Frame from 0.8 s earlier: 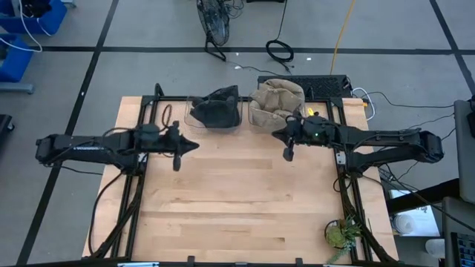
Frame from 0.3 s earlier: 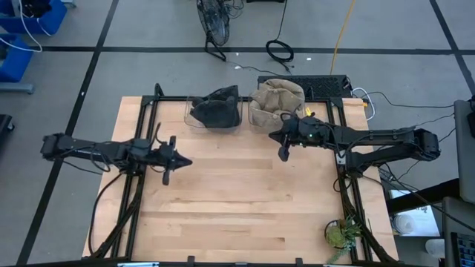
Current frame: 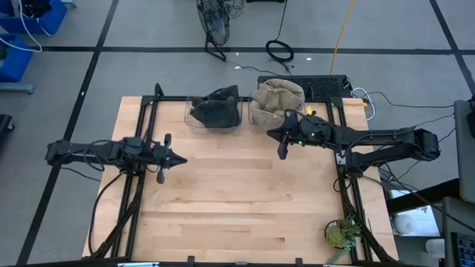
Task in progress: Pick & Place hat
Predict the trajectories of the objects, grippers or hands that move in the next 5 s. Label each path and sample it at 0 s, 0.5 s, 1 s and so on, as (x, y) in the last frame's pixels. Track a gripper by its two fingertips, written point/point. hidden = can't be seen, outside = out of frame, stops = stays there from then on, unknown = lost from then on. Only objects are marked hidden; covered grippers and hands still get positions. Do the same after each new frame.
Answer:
robot's right gripper: (267, 132)/(267, 132) (265, 130)/(265, 130) (268, 134)/(268, 134) (286, 149)/(286, 149) (291, 162)/(291, 162) (295, 162)/(295, 162) stops

